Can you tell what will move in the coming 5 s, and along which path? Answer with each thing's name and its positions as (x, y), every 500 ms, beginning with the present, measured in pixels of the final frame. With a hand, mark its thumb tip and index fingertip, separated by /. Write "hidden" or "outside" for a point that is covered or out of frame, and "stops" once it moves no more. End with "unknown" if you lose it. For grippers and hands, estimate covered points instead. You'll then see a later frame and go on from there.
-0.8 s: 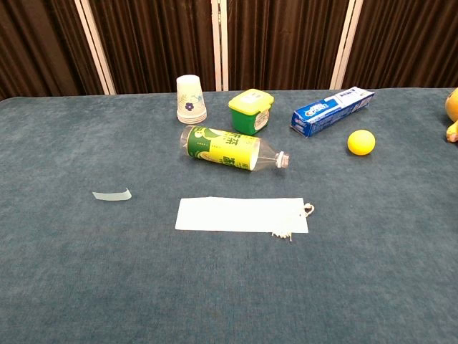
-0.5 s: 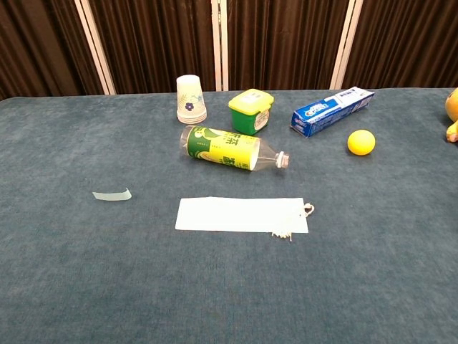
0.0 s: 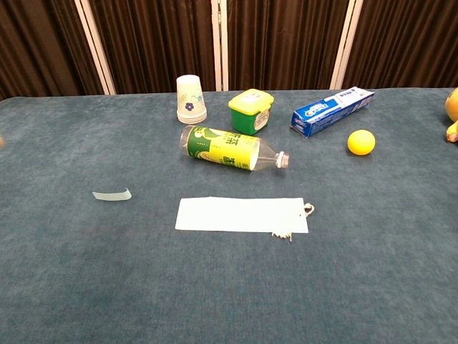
light blue sticky note: (112, 196) (112, 196) (112, 196) (116, 193) (148, 182) (201, 179) (227, 201) (232, 214) stops
left robot hand: outside outside (90, 197)/(98, 187) (105, 197)/(109, 193) (136, 181)/(139, 179) (191, 177)/(194, 175) (218, 198)/(240, 171) (214, 193)/(263, 123) (151, 140)/(193, 60) outside outside
right robot hand: outside outside outside outside outside outside outside outside outside (457, 170)/(418, 135) (346, 184)/(305, 177)

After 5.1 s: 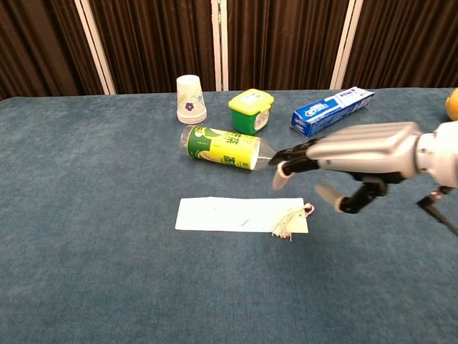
light blue sticky note: (232, 214) (232, 214) (232, 214) (232, 214) (233, 216) (243, 212) stops
right robot hand: (318, 187)/(276, 188) (255, 188)/(229, 200) (255, 197)/(238, 211) (253, 202)/(238, 215) (258, 207)/(244, 220) (264, 211)/(253, 226) (264, 209)/(253, 224) (261, 207)/(252, 221) (265, 209)/(258, 224) (266, 207)/(259, 222) (263, 196)/(255, 211)

